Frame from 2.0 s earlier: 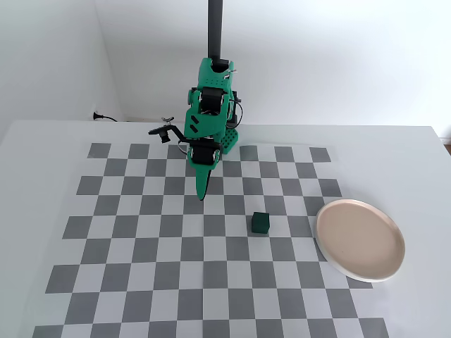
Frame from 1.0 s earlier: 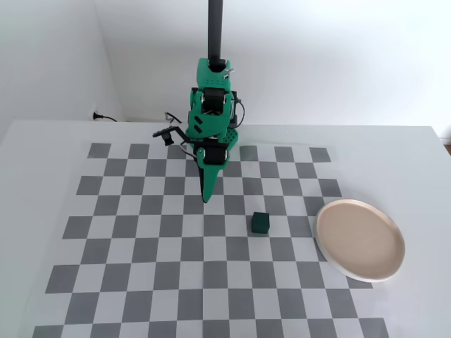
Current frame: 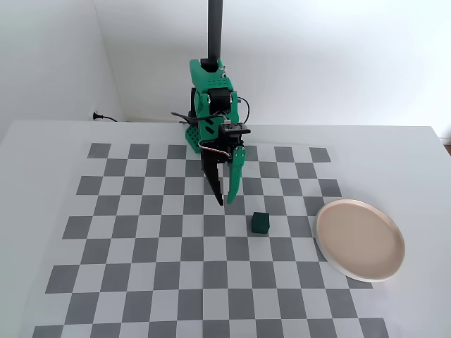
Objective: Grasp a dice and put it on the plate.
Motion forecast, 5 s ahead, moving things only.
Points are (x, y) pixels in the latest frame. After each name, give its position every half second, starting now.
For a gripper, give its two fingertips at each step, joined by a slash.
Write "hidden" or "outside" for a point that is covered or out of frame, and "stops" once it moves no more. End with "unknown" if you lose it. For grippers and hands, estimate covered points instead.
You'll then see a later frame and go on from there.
dark green cube: (260, 223) (260, 223) (260, 223) (260, 223) (260, 223) (260, 223) (261, 223) (262, 223) (278, 219) (316, 210) (351, 221)
gripper: (224, 207)/(228, 207) (244, 200)/(263, 194) (258, 200)/(279, 192) (262, 216)/(286, 208) (256, 225)/(282, 216) (250, 227)/(276, 219) (250, 231)/(272, 223) (251, 231)/(262, 226) (268, 223)/(279, 218) (309, 215)/(319, 207) (347, 229)/(356, 221)

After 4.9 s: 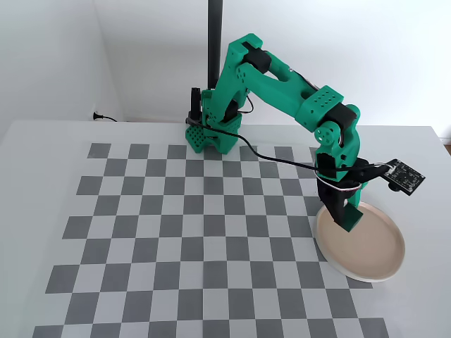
dark green cube: (349, 218) (361, 233) (369, 247) stops
gripper: (340, 223)/(349, 215) (361, 245)/(371, 236) (359, 240)/(371, 228) (350, 201)/(350, 201) (333, 169)/(333, 169) (282, 170)/(282, 170) (240, 189)/(240, 189) (222, 202)/(222, 202) (209, 205)/(209, 205) (204, 205)/(204, 205) (206, 204)/(205, 206)

